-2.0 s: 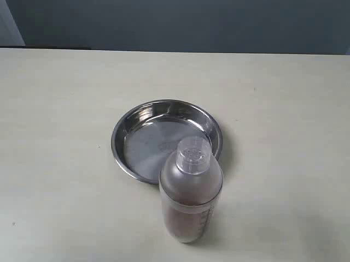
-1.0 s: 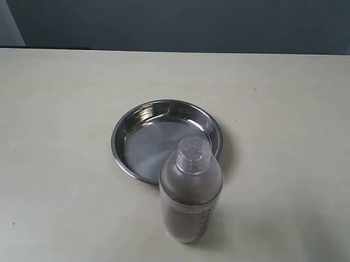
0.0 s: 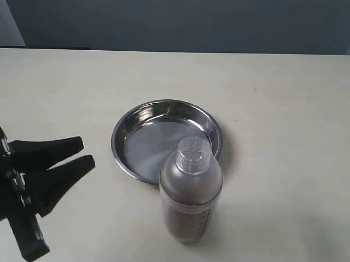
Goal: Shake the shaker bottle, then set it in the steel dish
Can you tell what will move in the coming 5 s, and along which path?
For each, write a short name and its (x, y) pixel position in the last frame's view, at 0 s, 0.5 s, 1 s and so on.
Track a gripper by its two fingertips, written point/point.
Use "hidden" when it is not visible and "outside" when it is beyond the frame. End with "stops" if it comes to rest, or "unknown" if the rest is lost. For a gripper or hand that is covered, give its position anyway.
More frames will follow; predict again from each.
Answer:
robot's left gripper: (82, 139)/(93, 158) (105, 147)/(121, 197) (119, 144)/(134, 199) (155, 108)/(172, 170) (200, 104)/(223, 161) (206, 119)/(226, 171) (211, 132)/(227, 188) (208, 128)/(228, 190) (208, 134)/(226, 196) (193, 141)/(207, 203) (190, 153)/(204, 212)

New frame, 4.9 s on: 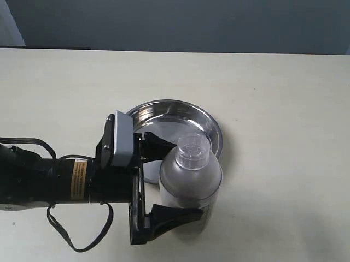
clear plastic shaker bottle: (190, 184) (191, 183) (191, 180) (194, 179) (196, 186) (187, 157) (178, 129) (173, 80) (173, 45) (165, 78) (172, 50)
robot's left gripper: (190, 152)/(203, 212) (190, 153)/(205, 210) (194, 158)/(210, 211) (206, 153)/(224, 207) (210, 165)/(223, 216) (210, 163)/(223, 213) (210, 101)/(233, 152) (176, 55)/(212, 88) (172, 24)/(214, 51) (162, 50)/(203, 72) outside/(215, 18)

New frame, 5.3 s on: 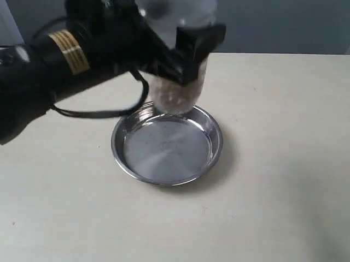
clear plastic shaker bottle: (177, 34) (162, 34) (146, 34) (139, 32) (140, 38) (127, 64) (141, 64) (166, 65) (164, 41) (165, 15) (159, 32)
robot's left gripper: (171, 5)/(222, 31) outside/(212, 14) (138, 28)/(186, 48) outside/(209, 23) (148, 65)/(191, 92) (149, 48)/(194, 71) (162, 47)/(207, 68) (145, 43)/(192, 57) outside outside/(220, 25) (166, 3)/(221, 26)

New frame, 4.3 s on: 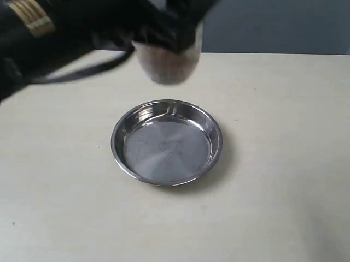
clear plastic shaker bottle: (168, 8) (162, 25) (155, 43) (149, 60) (153, 39) (165, 68) (167, 41) (160, 2) (156, 1) (150, 0) (135, 15)
robot's left gripper: outside (182, 36)/(231, 65) outside (143, 28)/(192, 45) outside outside outside (140, 52)/(187, 66) (144, 39)/(192, 54) (142, 28)/(193, 44) (148, 60)/(194, 79)

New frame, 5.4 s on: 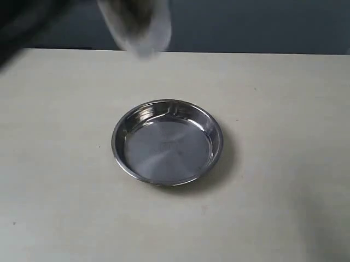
clear plastic shaker bottle: (135, 0) (156, 34) (166, 57) (159, 64) (158, 83) (168, 110) (167, 115) (163, 114) (161, 113) (169, 116) (169, 117)
robot's left gripper: outside outside outside (146, 34)/(196, 50) (144, 63)/(190, 72) (154, 94)/(194, 106) (155, 95)/(195, 109) (155, 94)/(195, 108) (148, 95)/(188, 104) (158, 92)/(204, 108) (154, 80)/(202, 100)

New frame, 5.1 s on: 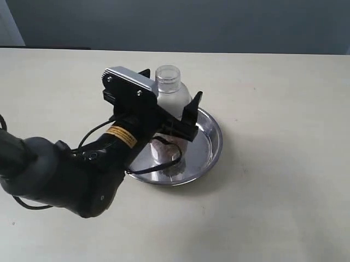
robot's left gripper: (151, 72)/(201, 94) (138, 29)/(195, 49) (166, 1)/(167, 1) outside outside (13, 24)/(13, 24) outside outside outside outside outside

